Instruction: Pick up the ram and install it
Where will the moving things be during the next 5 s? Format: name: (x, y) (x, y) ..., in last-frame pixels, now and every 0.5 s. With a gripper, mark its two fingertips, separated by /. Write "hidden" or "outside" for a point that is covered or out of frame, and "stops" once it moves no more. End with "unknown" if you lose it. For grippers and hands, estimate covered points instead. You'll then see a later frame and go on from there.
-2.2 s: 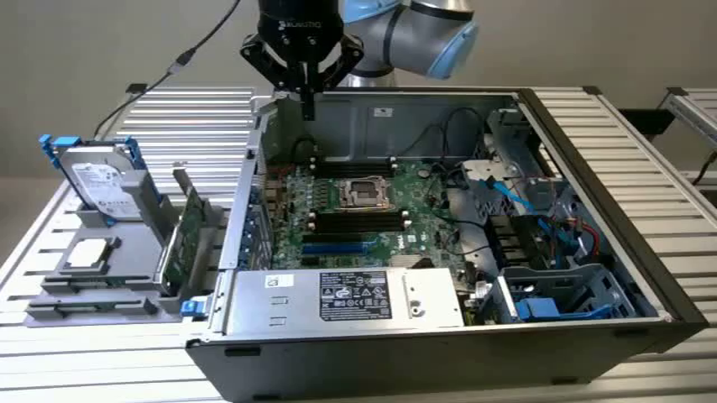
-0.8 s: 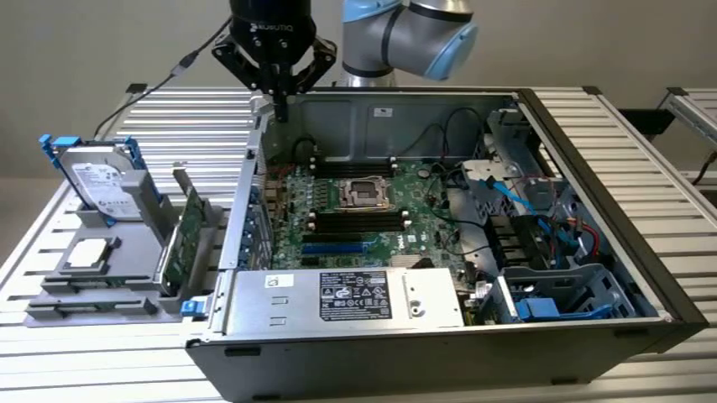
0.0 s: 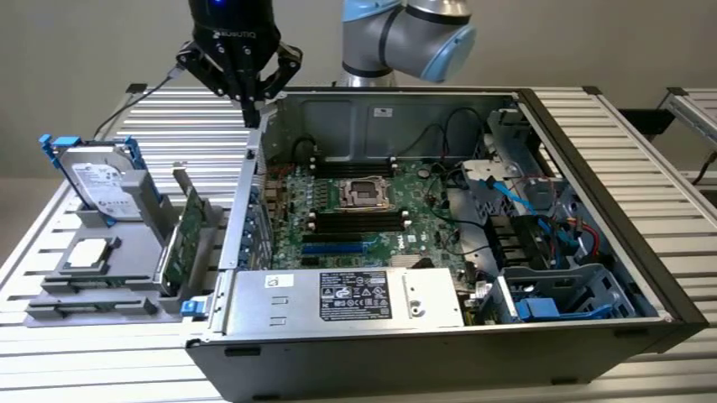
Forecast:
gripper: (252, 123)/(252, 123) (233, 127)/(233, 127) (214, 131)/(214, 131) (195, 135)/(194, 135) (175, 140)/(174, 140) (155, 145)/(154, 145) (136, 151)/(136, 151) (121, 158)/(120, 158) (106, 165)/(105, 165) (91, 173)/(91, 173) (77, 181)/(76, 181)

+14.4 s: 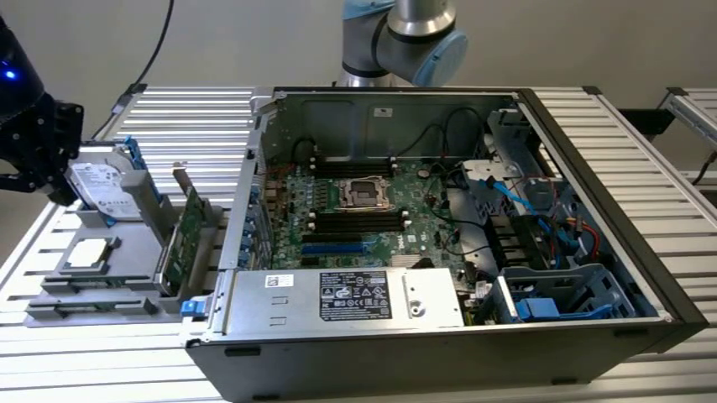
gripper: (65, 202)/(64, 202) (65, 203)/(64, 203) (65, 204)/(64, 204) (65, 204)/(65, 205) (64, 205)/(63, 206) (68, 199)/(59, 213) (66, 209)/(56, 223) (64, 221)/(55, 235) (62, 233)/(53, 247) (61, 243)/(52, 259) (63, 250)/(55, 266)

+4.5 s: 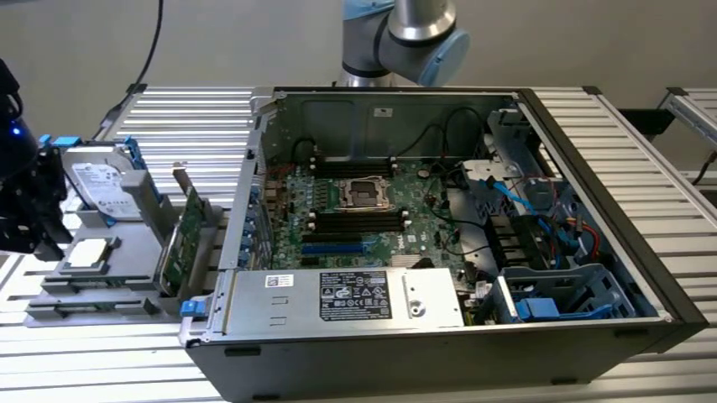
gripper: (61, 243)/(52, 259) (63, 250)/(55, 266) (65, 255)/(58, 270) (65, 260)/(59, 275) (63, 265)/(57, 280) (64, 270)/(58, 285) (68, 274)/(62, 289) (71, 279)/(65, 294) (75, 285)/(69, 299) (80, 290)/(74, 305) (86, 294)/(80, 309)

